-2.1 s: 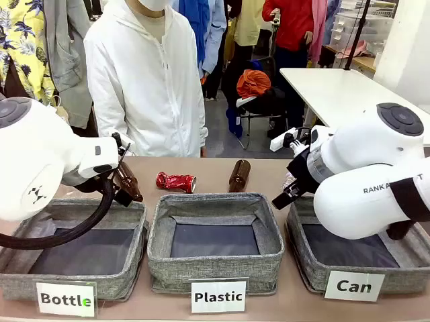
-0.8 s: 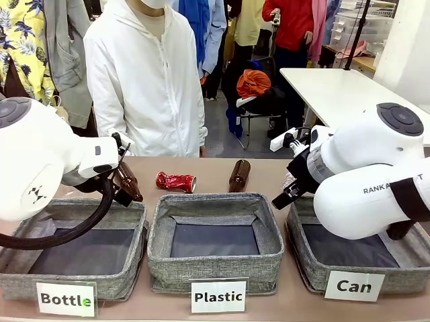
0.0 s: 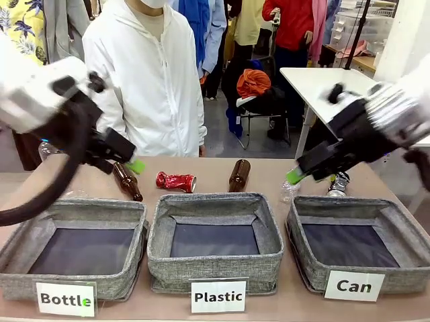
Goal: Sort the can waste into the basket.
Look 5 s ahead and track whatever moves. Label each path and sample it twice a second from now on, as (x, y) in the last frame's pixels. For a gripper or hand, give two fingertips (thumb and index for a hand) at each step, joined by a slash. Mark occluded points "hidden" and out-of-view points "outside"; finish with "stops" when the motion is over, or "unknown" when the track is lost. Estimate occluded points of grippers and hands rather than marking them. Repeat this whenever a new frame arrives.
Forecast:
brown glass bottle: (238, 180) (238, 180) (238, 180) (238, 180) (238, 180) (218, 151) (197, 128) (165, 136) (115, 189) (108, 243) (116, 250)
hand on the left: outside outside outside outside outside outside (184, 120)/(190, 138) (169, 124)/(165, 145) (125, 168)/(102, 186) (115, 202)/(94, 218) (138, 161)/(134, 168)
hand on the right: (200, 156)/(203, 161) (201, 156)/(203, 161) (218, 154)/(224, 158) (236, 144)/(238, 150) (229, 172)/(242, 170) (212, 143)/(223, 149) (195, 119)/(204, 131) (185, 118)/(188, 130) (189, 122)/(192, 135) (188, 122)/(192, 134) (189, 136)/(192, 144)
robot's left gripper: (141, 171)/(114, 170) outside outside outside outside (20, 150)/(1, 168) (100, 174)/(75, 177) (104, 162)/(77, 167) outside outside outside
robot's right gripper: (311, 180)/(287, 180) (420, 165)/(413, 144) outside outside stops

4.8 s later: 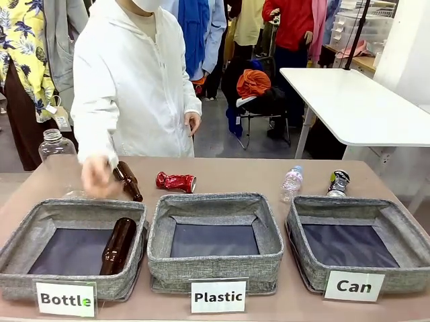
brown glass bottle: (127, 180) (127, 180) (127, 180) (127, 180) (127, 180) (130, 180) (130, 180) (114, 163) (88, 237) (93, 243) (90, 242)
hand on the left: (116, 188)/(102, 195) (172, 120)/(181, 127) (172, 119)/(180, 126) (170, 125)/(177, 133) (147, 140)/(150, 151) (138, 170)/(138, 183) (138, 169)/(138, 184) (124, 157)/(121, 164) (107, 223)/(91, 240) (111, 218)/(97, 234) (170, 138)/(173, 143)
hand on the right: (186, 124)/(189, 135) (193, 154)/(197, 158) outside outside (193, 153)/(195, 158) (200, 156)/(202, 160) (200, 156)/(202, 160) (200, 156)/(202, 161) (197, 154)/(199, 160) stops
robot's left gripper: outside outside (66, 150)/(32, 155) (133, 171)/(102, 167) (156, 176)/(127, 173) (83, 121)/(62, 131) outside outside outside outside outside

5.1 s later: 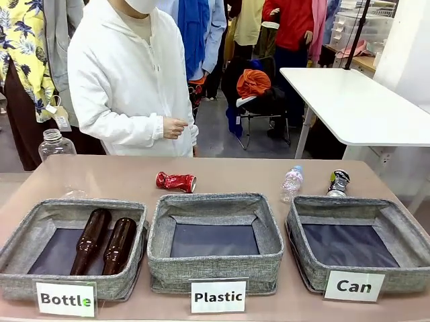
small plastic bottle with blue cap: (292, 184) (292, 184) (292, 184) (292, 184) (292, 184) (286, 183) (272, 178) (258, 173) (244, 181) (230, 209) (221, 234)
hand on the left: (181, 121)/(188, 125) (171, 117)/(175, 124) (173, 117)/(177, 125) (180, 120)/(185, 127) (188, 124)/(193, 128) (191, 126)/(197, 130) (188, 128)/(194, 132) (186, 130)/(192, 134) (183, 130)/(190, 135) (182, 127)/(189, 135) (180, 124)/(187, 133)
hand on the right: (194, 154)/(197, 160) (192, 154)/(195, 159) (197, 154)/(200, 158) (214, 154)/(218, 158) (232, 153)/(236, 157) (242, 154)/(249, 158) (242, 155)/(253, 161) (241, 157)/(257, 164) (244, 153)/(258, 161) (251, 140)/(256, 148) (257, 129)/(253, 138)
robot's left gripper: outside (50, 148)/(19, 159) (139, 180)/(108, 173) (179, 181)/(150, 174) (182, 182)/(155, 174) (159, 186)/(155, 172) (153, 179)/(162, 162) (153, 174)/(166, 154) (149, 174)/(165, 157) (52, 168)/(89, 144) outside/(27, 173)

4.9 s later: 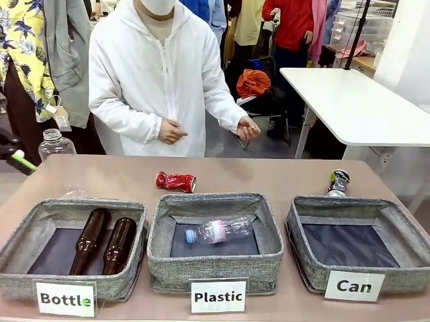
small plastic bottle with blue cap: (219, 231) (228, 245) stops
large clear plastic bottle: (64, 168) (64, 168) (64, 168) (64, 168) (64, 168) (64, 168) (64, 168) (81, 158) (102, 146) (155, 178) (201, 209)
hand on the left: (180, 125)/(187, 134) (179, 121)/(186, 128) (171, 122)/(176, 129) (168, 122)/(173, 129) (167, 123)/(171, 130) outside (44, 102)/(28, 113) (71, 106)/(56, 114) (105, 110)/(91, 115) (167, 144)/(166, 152) (215, 163)/(225, 171)
robot's left gripper: outside/(34, 172) (9, 203)/(46, 167) (112, 164)/(134, 146) (164, 180)/(176, 167) (171, 178)/(178, 163) (174, 179)/(180, 163) (171, 179)/(179, 163) (133, 168)/(171, 143) (40, 194)/(89, 151) outside outside

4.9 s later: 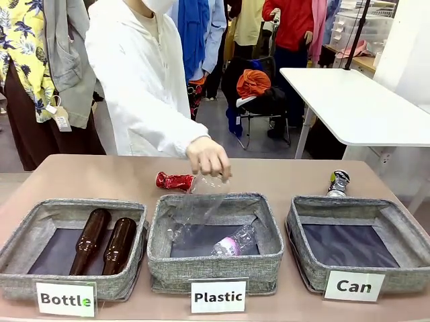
small plastic bottle with blue cap: (233, 245) (218, 252) (215, 255) stops
large clear plastic bottle: (198, 205) (215, 228) (220, 235) stops
crushed red can: (176, 182) (176, 182) (176, 182) (176, 182) (176, 182) (175, 183) (175, 184) (175, 185) (176, 183) (172, 171) (140, 173)
hand on the left: (216, 172)/(226, 181) (211, 128)/(217, 131) (177, 111)/(182, 118) (169, 110)/(174, 117) (170, 110)/(175, 117) (174, 107)/(179, 115) (178, 104)/(182, 112) (180, 101)/(185, 109) (171, 104)/(175, 111) outside outside
robot's left gripper: outside outside (46, 157)/(48, 132) (107, 166)/(111, 144) (144, 172)/(152, 152) (160, 184)/(170, 166) (166, 195)/(177, 180) (173, 194)/(176, 191) (175, 189)/(175, 189) (173, 186)/(173, 186) (155, 158)/(155, 158)

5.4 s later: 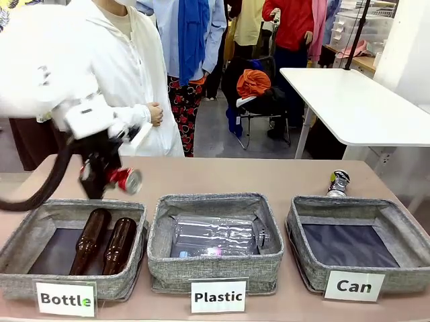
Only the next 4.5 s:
crushed red can: (110, 178) (115, 190) (195, 185) (316, 192) (345, 209) (353, 203) (350, 221) (345, 241) stops
robot's left gripper: (114, 192)/(114, 192) (109, 202)/(109, 202) (204, 204)/(204, 204) (316, 208)/(316, 208) (340, 224)/(340, 224) (348, 222)/(348, 215) (348, 226)/(348, 212) (350, 222)/(350, 201) (349, 207)/(346, 185) (319, 157)/(307, 145)

